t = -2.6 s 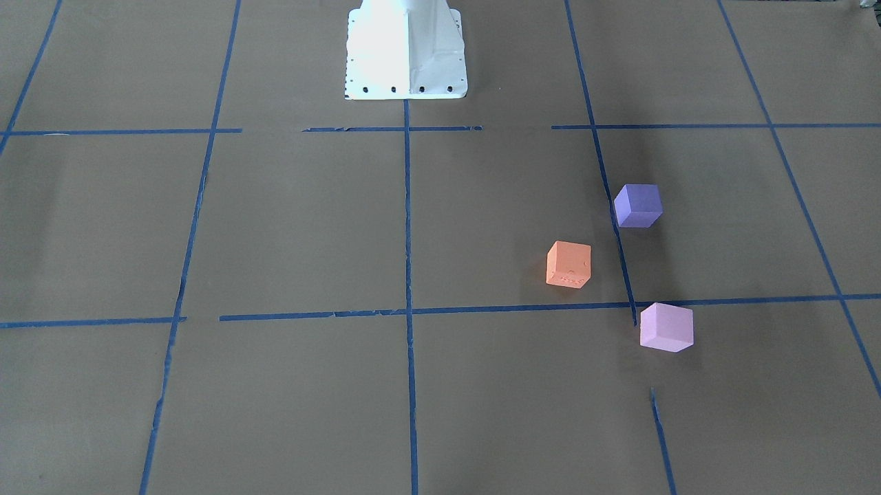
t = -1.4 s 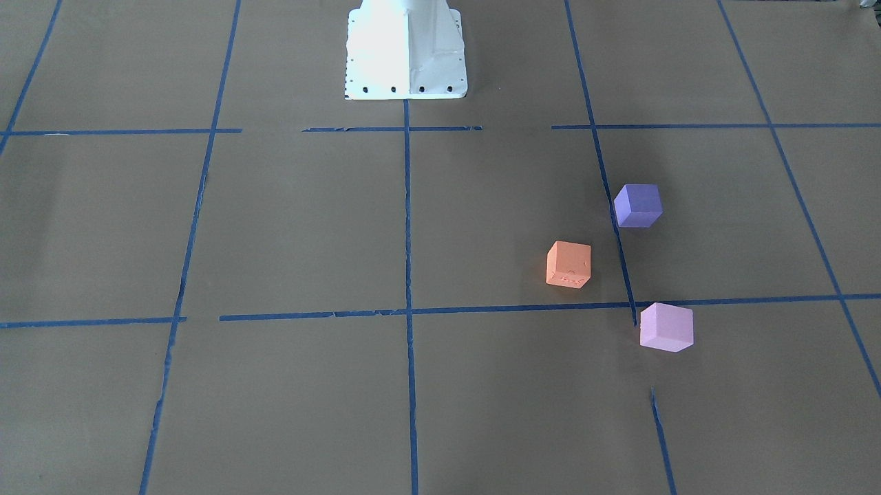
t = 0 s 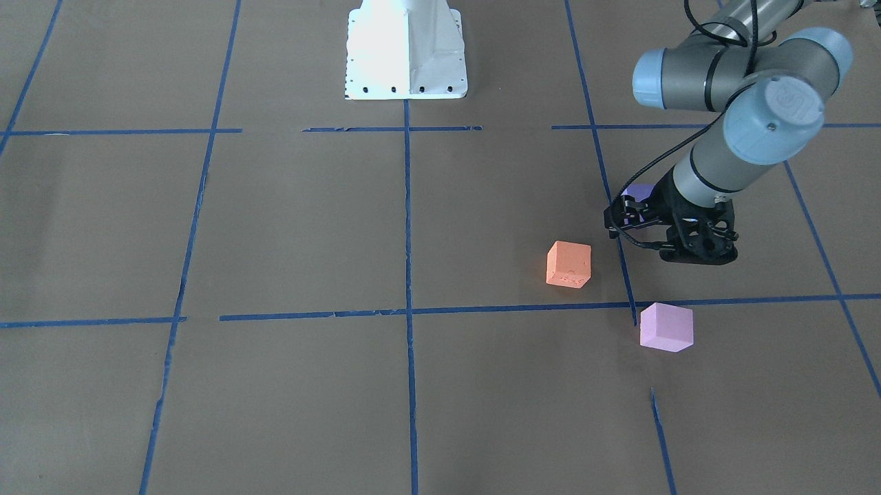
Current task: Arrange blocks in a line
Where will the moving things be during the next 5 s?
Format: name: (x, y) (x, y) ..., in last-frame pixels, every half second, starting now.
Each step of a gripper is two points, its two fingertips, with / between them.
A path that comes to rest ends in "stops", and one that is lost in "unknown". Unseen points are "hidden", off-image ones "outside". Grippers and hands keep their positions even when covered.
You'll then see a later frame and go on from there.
orange block: (569, 264) (569, 264) (569, 264) (569, 264) (569, 264) (569, 264) (569, 264) (595, 247) (622, 242) (647, 247) (673, 252)
robot's left gripper: (665, 238)/(612, 234) (631, 251)/(580, 246) (610, 265)/(560, 261) (594, 262)/(545, 258) (588, 262)/(541, 258) (587, 268)/(541, 264) (585, 270)/(546, 267) (609, 264)/(579, 263) (668, 225)/(634, 224) (713, 225)/(679, 223) (702, 250)/(670, 248)

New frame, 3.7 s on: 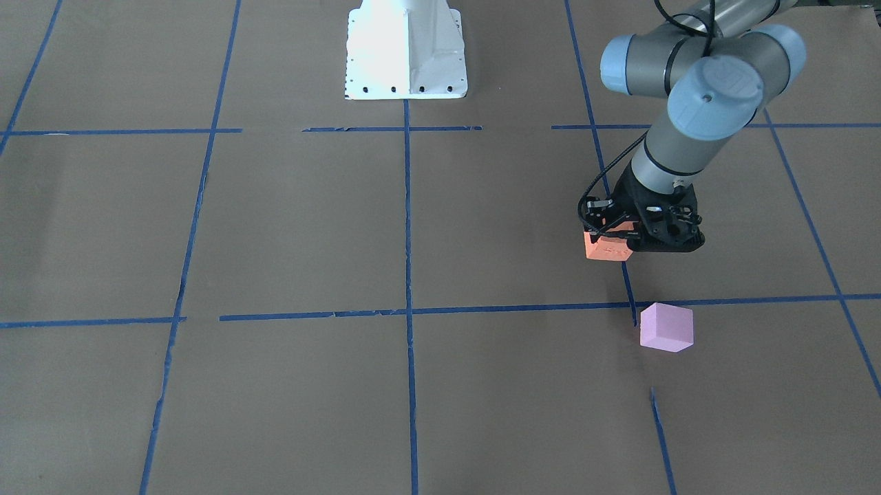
orange block: (607, 239) (633, 244) (658, 249) (683, 254) (677, 257) (669, 261) (661, 264) stops
robot's left gripper: (626, 241)/(594, 240) (698, 221)/(663, 219) (706, 235)/(674, 233) (700, 258)/(669, 256) (691, 264)/(661, 263) (680, 267)/(652, 267) (674, 268)/(646, 268) (673, 268)/(645, 268) (682, 268)/(640, 266) (688, 269)/(640, 267) (756, 272)/(702, 269)

